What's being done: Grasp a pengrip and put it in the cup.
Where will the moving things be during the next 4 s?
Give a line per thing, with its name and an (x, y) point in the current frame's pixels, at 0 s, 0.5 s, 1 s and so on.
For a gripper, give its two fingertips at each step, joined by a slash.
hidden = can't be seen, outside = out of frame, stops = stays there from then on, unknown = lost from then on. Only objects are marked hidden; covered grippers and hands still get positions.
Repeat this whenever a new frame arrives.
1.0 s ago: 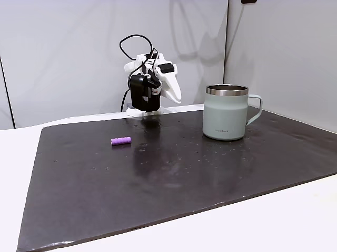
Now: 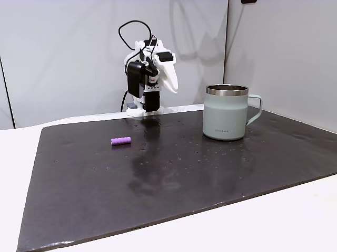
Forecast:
purple pen grip: (121, 141) (121, 141) (121, 141) (121, 141) (121, 141) (116, 120) (139, 100) (179, 81) (220, 61)
white robot gripper: (177, 91)/(174, 93) (153, 66)/(152, 73) (130, 88)/(128, 93) (121, 127)/(120, 124) (124, 145)/(122, 140) (119, 124)/(118, 120) (141, 103)/(140, 100) (183, 83)/(179, 80) (225, 62)/(217, 60)

